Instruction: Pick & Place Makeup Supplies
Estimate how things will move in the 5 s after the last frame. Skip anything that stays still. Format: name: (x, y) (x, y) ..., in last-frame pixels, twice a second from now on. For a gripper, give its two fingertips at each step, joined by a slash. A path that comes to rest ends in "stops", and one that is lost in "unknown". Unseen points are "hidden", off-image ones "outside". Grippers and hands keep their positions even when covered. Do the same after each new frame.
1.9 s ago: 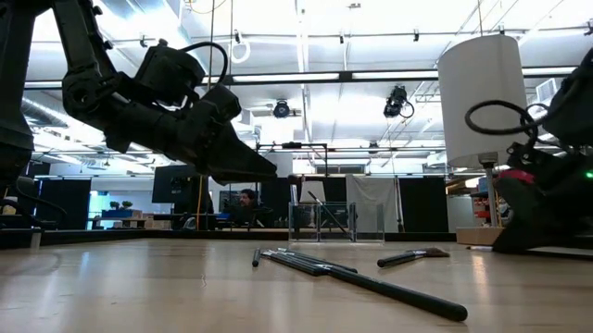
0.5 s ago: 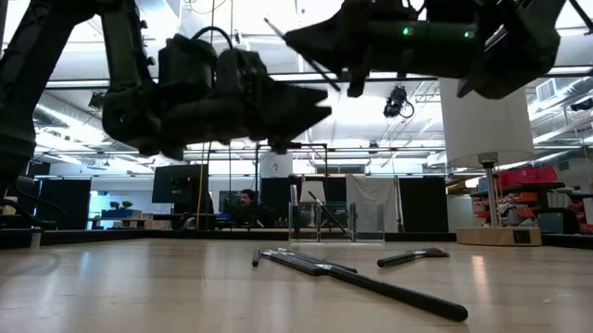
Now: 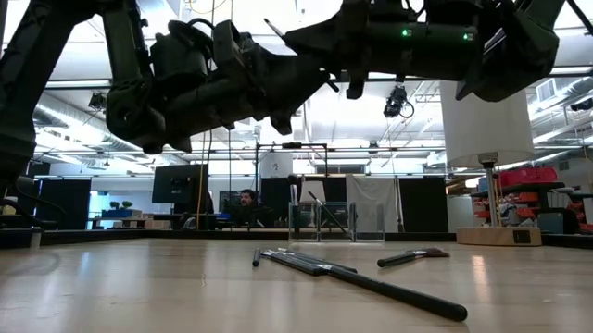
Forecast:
thin black makeup brush: (302, 56) (309, 88) (307, 139) (306, 169) (309, 163) (318, 146) (347, 169) (362, 191) (358, 208) (358, 215) (358, 215)
robot's left gripper: (328, 75)/(325, 63) (331, 101)/(331, 100) (317, 193)/(317, 193) (318, 191)/(318, 190) (319, 189)/(319, 189) (318, 194)/(318, 186) (318, 192)/(321, 181) (321, 188)/(321, 177) stops
robot's right gripper: (286, 38)/(287, 39) (285, 70)/(288, 77) (317, 121)/(326, 135) (298, 136)/(305, 145) (292, 148)/(296, 151) (309, 131)/(310, 131) (351, 145)/(352, 145) (357, 183)/(357, 184) (354, 176)/(367, 178) (376, 148)/(388, 155) outside

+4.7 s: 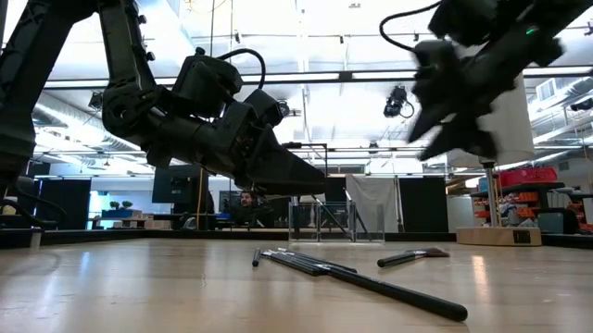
black fine-tipped makeup brush: hidden hidden hidden hidden hidden (547, 287) (521, 295) (502, 272) (473, 232) (445, 191) (329, 104)
fan makeup brush: (412, 257) (412, 257) (412, 257) (412, 257) (412, 257) (412, 257) (412, 257) (404, 256) (389, 254) (374, 253) (374, 253)
robot's left gripper: (321, 188)/(321, 179) (322, 187)/(321, 181) (321, 189)/(319, 183) (321, 190)/(319, 185) (320, 190)/(320, 186) (320, 190)/(320, 186) (319, 191)/(321, 186) (319, 191)/(321, 186) (319, 191)/(321, 186) (285, 204)/(281, 198) (304, 156)/(300, 147)
robot's right gripper: (413, 142)/(424, 159) outside outside outside outside (439, 156)/(449, 189) (463, 290)/(473, 285) (483, 328)/(484, 319) (458, 279)/(458, 279) (386, 177)/(387, 177) (311, 73)/(311, 73)

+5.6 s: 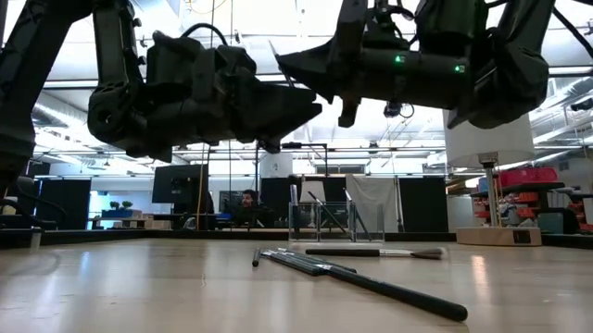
black fine-tipped makeup brush: (288, 80) (287, 102) (288, 138) (288, 154) (300, 144) (328, 154) (361, 182) (368, 202) (369, 213) stops
robot's left gripper: (321, 110)/(316, 99) (319, 113)/(319, 112) (310, 179)/(310, 178) (311, 180)/(310, 179) (312, 180)/(311, 178) (311, 186)/(310, 177) (311, 187)/(310, 178) (311, 186)/(311, 178) (311, 186)/(311, 177) (311, 186)/(311, 177) (332, 221)/(337, 223)
robot's right gripper: (280, 61)/(280, 62) (276, 75)/(276, 77) (293, 120)/(299, 135) (278, 117)/(286, 125) (279, 130)/(280, 131) (334, 105)/(334, 105) (366, 166)/(366, 167) (363, 187)/(365, 188) (362, 177)/(375, 182) (358, 114)/(367, 121) (385, 120)/(385, 131)

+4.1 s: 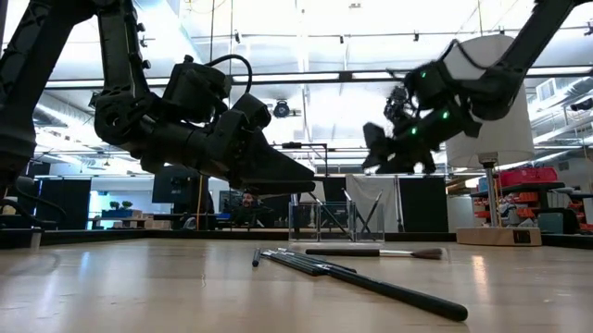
fan makeup brush: (374, 253) (374, 253) (374, 253) (374, 253) (348, 250) (329, 212) (312, 165) (295, 117) (301, 135) (310, 158) (310, 162)
slim black makeup pencil: (257, 257) (257, 257) (257, 257) (257, 257) (257, 257) (246, 257) (233, 258) (221, 258) stops
robot's left gripper: (311, 187)/(311, 177) (311, 188)/(309, 179) (340, 223)/(345, 227) (354, 252)/(354, 254) (346, 259)/(346, 259) (285, 190)/(285, 189) (289, 131)/(288, 129) (289, 121)/(288, 119) (293, 139)/(289, 133) (331, 153)/(331, 153) (330, 157)/(330, 157)
robot's right gripper: (362, 167)/(375, 172) (355, 109)/(362, 117) (398, 111)/(398, 123) (418, 108)/(417, 118) (419, 109)/(418, 119) (397, 116)/(398, 126) (315, 113)/(323, 128) (303, 99)/(306, 104) (316, 129)/(317, 130) (311, 133)/(312, 135) (316, 141)/(318, 143)

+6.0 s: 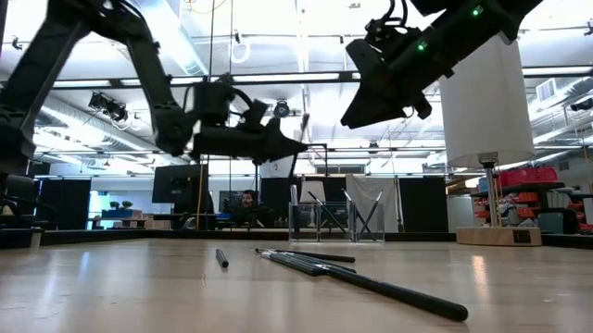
fan makeup brush: (298, 148) (308, 177) (312, 200) (312, 208) (312, 208) (312, 208) hidden (312, 208) stops
black eyeshadow brush: (307, 255) (307, 255) (307, 255) (307, 255) (307, 255) (307, 255) (309, 255) (315, 253) (318, 240) (309, 172) (275, 84)
slim black makeup pencil: (221, 258) (221, 258) (221, 258) (221, 258) (221, 258) (221, 258) (215, 258) (179, 259) (140, 260) (117, 261) (119, 261)
black brush with silver ferrule: (290, 264) (290, 264) (290, 264) (290, 264) (290, 264) (290, 264) (276, 264) (238, 266) (227, 266) stops
black brush with silver ferrule: (297, 262) (297, 262) (297, 262) (297, 262) (297, 262) (297, 262) (284, 262) (260, 263) stops
thin black makeup brush: (308, 262) (308, 262) (308, 262) (308, 262) (308, 262) (308, 262) (305, 261) (292, 260) (284, 261) stops
robot's left gripper: (300, 145)/(301, 145) (313, 175)/(314, 175) (308, 185)/(310, 184) (305, 160)/(308, 153) (272, 163)/(273, 162) (228, 212)/(228, 212) (224, 186)/(225, 186) (233, 177)/(233, 177) (233, 177)/(233, 177) (233, 175)/(233, 174) (270, 109)/(265, 102)
robot's right gripper: (344, 122)/(350, 125) (342, 118)/(348, 121) (342, 117)/(348, 120) (342, 117)/(348, 120) (313, 149)/(320, 152) (303, 188)/(312, 194) (287, 255)/(297, 253) (315, 276)/(319, 275) (310, 250)/(311, 250) (275, 163)/(276, 164) (259, 63)/(260, 64)

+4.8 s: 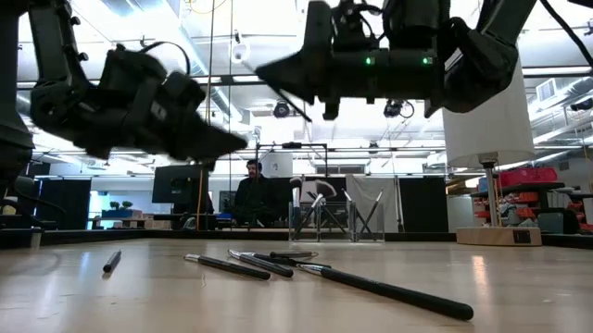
black eyeshadow brush: (276, 91) (275, 74) (275, 65) (265, 130) (261, 170) (261, 170) (261, 170) (261, 169) (259, 166) (270, 142) (354, 112)
slim black makeup pencil: (112, 261) (130, 260) (153, 260) (178, 259) (196, 258) (206, 258) stops
robot's left gripper: (245, 146)/(244, 144) (285, 80)/(278, 69) (282, 64)/(281, 62) (277, 136)/(277, 136) (262, 178)/(262, 178) (262, 178)/(261, 178) (261, 178)/(261, 178) (261, 178)/(261, 178) (261, 176)/(261, 176) (265, 171)/(264, 169) (265, 173)/(262, 170)
robot's right gripper: (259, 73)/(259, 74) (261, 56)/(262, 57) (262, 49)/(263, 51) (277, 108)/(282, 115) (290, 151)/(299, 159) (249, 142)/(260, 148) (255, 146)/(256, 147) (253, 146)/(257, 147) (244, 133)/(248, 137) (260, 133)/(261, 133) (354, 91)/(355, 91)

